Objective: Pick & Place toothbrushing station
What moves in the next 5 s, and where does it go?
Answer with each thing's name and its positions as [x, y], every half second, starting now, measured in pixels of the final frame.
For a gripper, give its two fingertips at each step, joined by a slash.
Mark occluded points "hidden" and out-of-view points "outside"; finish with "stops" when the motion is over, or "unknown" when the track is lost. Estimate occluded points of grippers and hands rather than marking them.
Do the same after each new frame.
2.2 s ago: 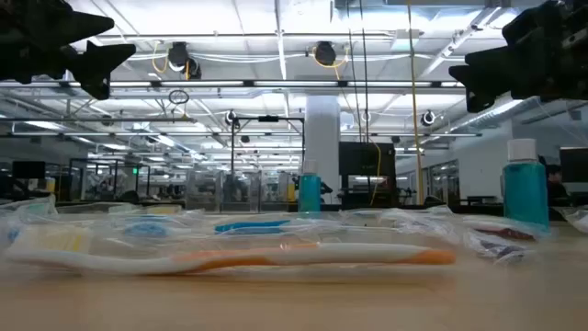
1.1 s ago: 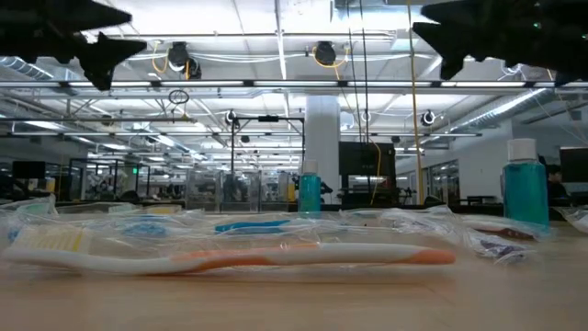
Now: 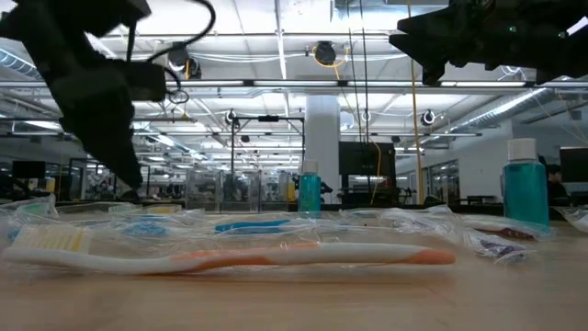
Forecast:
wrapped orange and white toothbrush: [119, 218] [120, 218] [123, 220] [154, 175] [186, 130] [217, 85] [215, 116] [214, 146] [212, 170] stops
robot's left gripper: [140, 189]/[141, 185] [138, 219]/[139, 221] [146, 222]/[147, 223] [193, 183]/[194, 183] [232, 35]/[232, 35] [229, 65]/[229, 65] [226, 101]/[226, 101] [223, 131]/[224, 131] [224, 141]/[225, 141] [223, 150]/[230, 150] [210, 132]/[228, 134]
robot's right gripper: [395, 26]/[389, 38] [395, 27]/[389, 40] [395, 27]/[389, 40] [395, 27]/[389, 40] [395, 27]/[388, 40] [394, 28]/[388, 40] [394, 31]/[388, 43] [388, 55]/[386, 65] [386, 81]/[389, 88] stops

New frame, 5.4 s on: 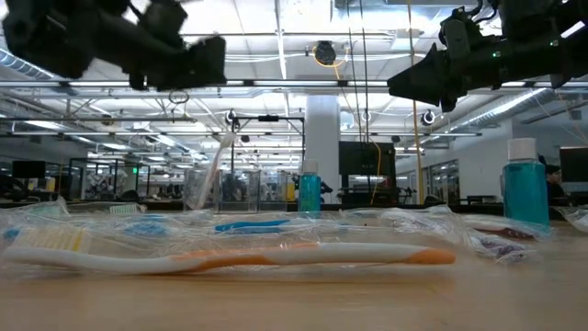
small blue mouthwash bottle: [310, 190] [310, 190] [310, 190] [310, 190] [310, 190] [310, 190] [310, 190] [309, 163] [307, 118] [308, 102] [310, 103]
robot's left gripper: [208, 79]/[227, 76] [224, 67]/[228, 46] [218, 86]/[217, 64] [215, 81]/[214, 58] [215, 90]/[214, 69] [214, 92]/[213, 72] [214, 92]/[213, 72] [214, 92]/[213, 72] [223, 85]/[218, 69] [273, 82]/[269, 55] [310, 107]/[314, 81]
robot's right gripper: [387, 84]/[389, 92] [387, 84]/[389, 92] [378, 77]/[378, 88] [325, 94]/[329, 106] [306, 133]/[315, 140] [296, 154]/[306, 162] [295, 162]/[304, 168] [299, 166]/[303, 169] [300, 85]/[298, 93] [305, 66]/[301, 74] [305, 66]/[301, 75]

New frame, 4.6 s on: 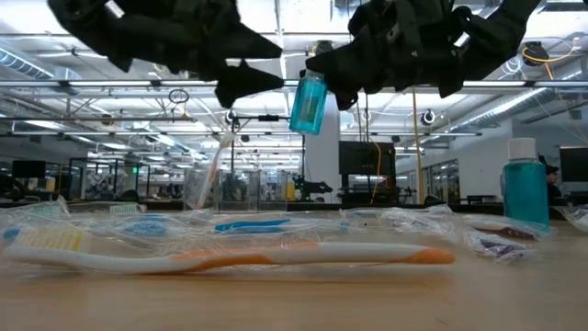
small blue mouthwash bottle: [309, 100] [311, 104] [310, 109] [310, 112] [309, 115] [298, 120] [271, 110] [238, 143] [234, 170] [231, 185] [232, 188]
robot's left gripper: [285, 86]/[283, 57] [312, 105]/[316, 81] [313, 101]/[315, 87] [313, 100]/[314, 91] [311, 105]/[311, 97] [301, 113]/[303, 106] [270, 99]/[274, 96] [239, 133]/[246, 132] [235, 158]/[242, 158] [234, 171]/[244, 172] [233, 170]/[245, 172]
robot's right gripper: [305, 65]/[301, 73] [304, 70]/[301, 79] [304, 79]/[301, 88] [303, 77]/[300, 87] [304, 76]/[300, 89] [336, 76]/[331, 92] [365, 89]/[361, 101] [367, 95]/[364, 107] [366, 90]/[363, 103] stops

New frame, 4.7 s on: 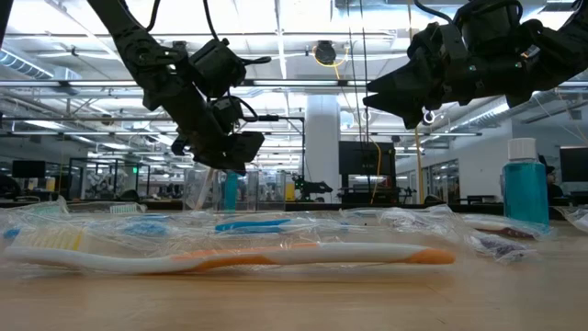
wrapped green and white toothbrush: [81, 217] [81, 217] [81, 217] [81, 217] [81, 217] [81, 217] [81, 217] [117, 184] [178, 129] [227, 84] [258, 60]
robot's left gripper: [233, 171]/[245, 172] [234, 168]/[246, 170] [241, 158]/[252, 161] [240, 130]/[250, 131] [178, 136]/[182, 133] [130, 173]/[130, 173] [107, 216]/[106, 220] [123, 219]/[123, 220] [218, 112]/[218, 111] [276, 6]/[277, 3] [283, 18]/[284, 14]
robot's right gripper: [366, 88]/[363, 101] [366, 88]/[363, 101] [366, 87]/[362, 100] [366, 87]/[362, 100] [366, 87]/[363, 101] [366, 87]/[363, 101] [365, 87]/[362, 101] [365, 87]/[362, 101] [362, 71]/[358, 87] [306, 43]/[304, 57] [274, 18]/[274, 43]

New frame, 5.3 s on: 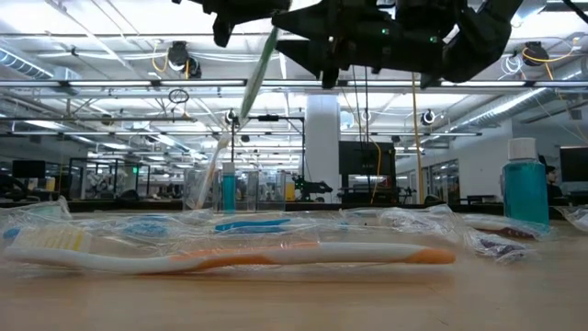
wrapped green and white toothbrush: [264, 63] [266, 65] [268, 65] [269, 76] [281, 89] [288, 94] [288, 98] [273, 121] [271, 146] [273, 170] [274, 173]
robot's left gripper: [288, 12]/[288, 8] [289, 12]/[290, 8] [283, 29]/[284, 25] [278, 43]/[281, 36] [236, 47]/[241, 35] [196, 37]/[201, 30] [192, 32]/[198, 26] [192, 32]/[197, 27] [192, 33]/[197, 28] [192, 34]/[197, 28] [189, 41]/[191, 31]
robot's right gripper: [272, 21]/[274, 42] [273, 25]/[274, 31] [273, 36]/[273, 37] [274, 47]/[274, 48] [278, 69]/[279, 70] [300, 82]/[301, 83] [291, 84]/[292, 84] [269, 101]/[270, 102] [273, 131]/[274, 131] [273, 138]/[279, 139] [285, 129]/[295, 131]

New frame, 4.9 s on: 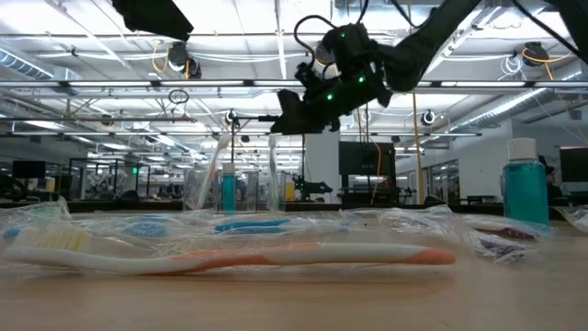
wrapped green and white toothbrush: [20, 220] [20, 220] [20, 220] [20, 220] [20, 221] [19, 224] [20, 225] [83, 175] [135, 155] [184, 143] [201, 145]
robot's left gripper: [190, 39]/[193, 31] [171, 51]/[170, 33] [123, 91]/[125, 70] [67, 154]/[75, 142] [26, 209]/[38, 212] [39, 229]/[51, 233] [67, 229]/[69, 229] [167, 169]/[171, 168] [207, 69]/[210, 68] [214, 81]/[217, 81] [208, 103]/[212, 104]
robot's right gripper: [276, 130]/[286, 132] [317, 108]/[324, 112] [356, 58]/[359, 69] [359, 56]/[360, 68] [358, 56]/[360, 67] [358, 60]/[362, 70] [358, 62]/[363, 71] [358, 62]/[363, 71] [358, 63]/[363, 72] stops

